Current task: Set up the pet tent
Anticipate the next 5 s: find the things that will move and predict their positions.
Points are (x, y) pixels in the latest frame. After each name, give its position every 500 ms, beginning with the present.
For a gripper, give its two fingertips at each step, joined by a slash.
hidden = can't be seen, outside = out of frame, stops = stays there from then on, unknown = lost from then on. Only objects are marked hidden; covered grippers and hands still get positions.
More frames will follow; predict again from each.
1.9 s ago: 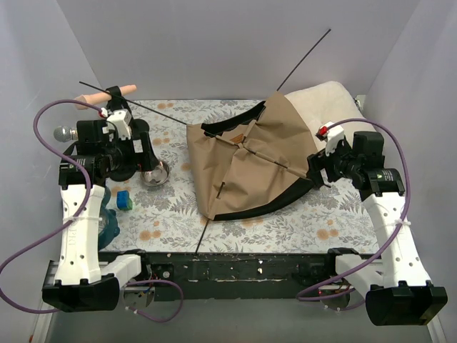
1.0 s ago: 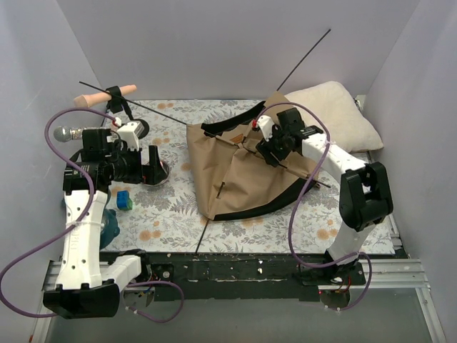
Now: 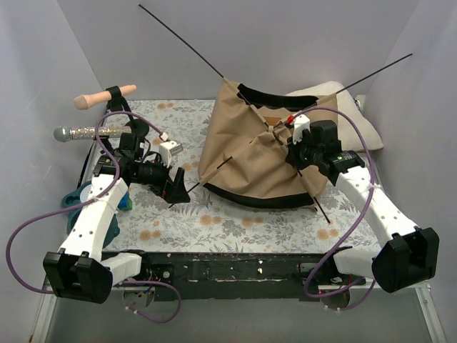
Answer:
tan fabric pet tent with black poles: (266, 148) (264, 155) (262, 159) (266, 157) (273, 154) (277, 154) (283, 145) stops
robot's left gripper: (176, 188)/(190, 199) (177, 204)/(187, 216) (180, 214)/(180, 215) (182, 204)/(182, 204) (187, 199)/(188, 199) (187, 197)/(189, 200) (170, 165)/(186, 184) (186, 171)/(198, 192) (214, 166)/(223, 183) (222, 166)/(228, 176) (217, 173)/(218, 174)
robot's right gripper: (288, 158)/(288, 158) (286, 164)/(286, 164) (275, 167)/(287, 158) (241, 173)/(243, 149) (201, 195)/(195, 181) (189, 185)/(189, 185) (202, 146)/(202, 146) (205, 127)/(205, 127) (207, 122)/(207, 122) (209, 119)/(209, 119) (222, 126)/(222, 126)

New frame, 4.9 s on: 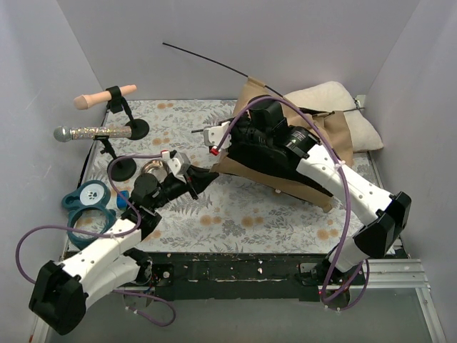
tan fabric pet tent with black poles: (287, 146) (285, 147) (284, 149) (282, 150) (281, 151) (281, 151) (279, 152) (278, 154) (276, 157) stops
robot's left gripper: (218, 172)/(219, 173) (214, 179)/(215, 180) (214, 181)/(215, 182) (211, 184)/(212, 184) (210, 184)/(211, 185) (211, 186)/(211, 186) (209, 185)/(210, 186) (208, 186)/(208, 187) (205, 189)/(206, 190) stops
robot's right gripper: (220, 123)/(220, 123) (233, 149)/(233, 149) (236, 157)/(236, 157) (234, 159)/(234, 159) (234, 159)/(234, 159) (233, 162)/(233, 162) (227, 167)/(225, 164) (219, 164)/(217, 160) (221, 166)/(221, 166) stops

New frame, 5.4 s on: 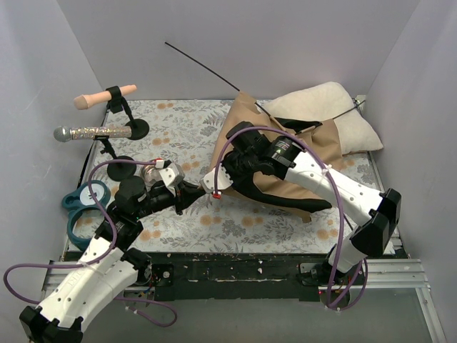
tan fabric pet tent with black poles: (275, 157) (274, 158) (273, 159) (273, 160) (273, 163) (275, 168) (278, 172) (277, 177) stops
robot's left gripper: (206, 190)/(206, 191) (206, 191)/(207, 192) (206, 187)/(210, 195) (190, 184)/(204, 204) (173, 172)/(191, 195) (184, 159)/(204, 176) (182, 147)/(201, 155) (190, 149)/(206, 155) (217, 202)/(222, 208) (221, 214)/(225, 219) (229, 216)/(230, 218)
robot's right gripper: (222, 169)/(222, 169) (221, 172)/(221, 172) (217, 174)/(217, 174) (215, 177)/(215, 177) (216, 184)/(212, 179) (222, 181)/(214, 161) (230, 182)/(226, 161) (222, 185)/(217, 162) (294, 158)/(301, 149) (291, 172)/(298, 165) (289, 170)/(294, 165)

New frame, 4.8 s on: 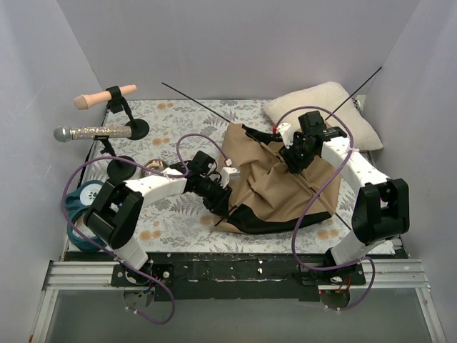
tan fabric pet tent with black poles: (277, 179) (276, 177) (274, 172) (264, 165) (258, 166) (255, 166) (249, 169) (248, 173) (244, 179) (240, 178) (244, 129)
robot's left gripper: (227, 214)/(229, 217) (226, 219)/(227, 219) (217, 214)/(218, 214) (200, 193)/(200, 194) (193, 193)/(193, 194) (188, 184)/(189, 185) (176, 156)/(177, 157) (171, 160)/(171, 161) (174, 162)/(174, 163) (172, 152)/(176, 161) (115, 109)/(150, 129)
robot's right gripper: (290, 171)/(295, 165) (293, 165)/(293, 165) (296, 156)/(296, 156) (298, 135)/(308, 124) (304, 143)/(306, 125) (290, 151)/(290, 151) (297, 144)/(297, 144) (299, 153)/(299, 153) (284, 165)/(286, 150) (272, 174)/(272, 174) (289, 138)/(289, 138)

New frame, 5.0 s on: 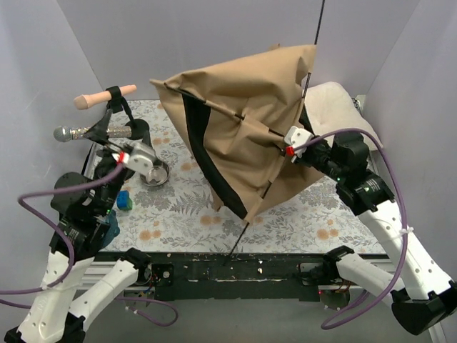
tan fabric pet tent with black poles: (244, 129) (222, 122) (218, 136) (213, 156) stops
robot's left gripper: (115, 110)/(150, 130) (137, 107)/(172, 119) (160, 111)/(187, 114) (170, 126)/(192, 128) (198, 159)/(209, 174) (207, 161)/(215, 182) (224, 163)/(222, 179) (239, 174)/(237, 181) (237, 170)/(234, 179) (231, 166)/(229, 172) (244, 165)/(243, 168)
robot's right gripper: (289, 138)/(289, 138) (262, 131)/(262, 131) (238, 145)/(239, 145) (220, 152)/(231, 136) (310, 217)/(317, 201) (307, 245)/(311, 235) (306, 238)/(306, 238) (301, 228)/(301, 228) (299, 238)/(305, 226) (299, 236)/(299, 236) (295, 223)/(295, 223)

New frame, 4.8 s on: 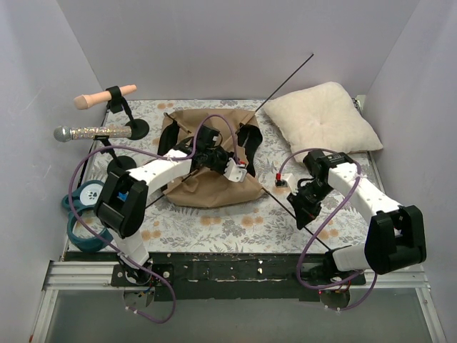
tan fabric pet tent with black poles: (211, 158) (222, 155) (229, 154) (226, 158) (215, 157) (208, 156) (211, 154) (214, 153) (216, 153) (209, 148) (197, 138)
robot's left gripper: (238, 164)/(237, 166) (257, 165)/(256, 167) (262, 164)/(261, 167) (265, 176)/(264, 178) (248, 178)/(248, 180) (238, 168)/(237, 169) (236, 149)/(230, 172) (270, 163)/(263, 185) (268, 167)/(261, 190) (264, 172)/(251, 197) (250, 181)/(237, 209)
robot's right gripper: (297, 226)/(297, 226) (288, 213)/(288, 213) (280, 206)/(280, 205) (280, 198)/(286, 185) (308, 217)/(316, 201) (322, 230)/(324, 225) (321, 226)/(321, 226) (314, 224)/(314, 224) (309, 224)/(309, 224) (306, 220)/(306, 220) (301, 208)/(301, 208)

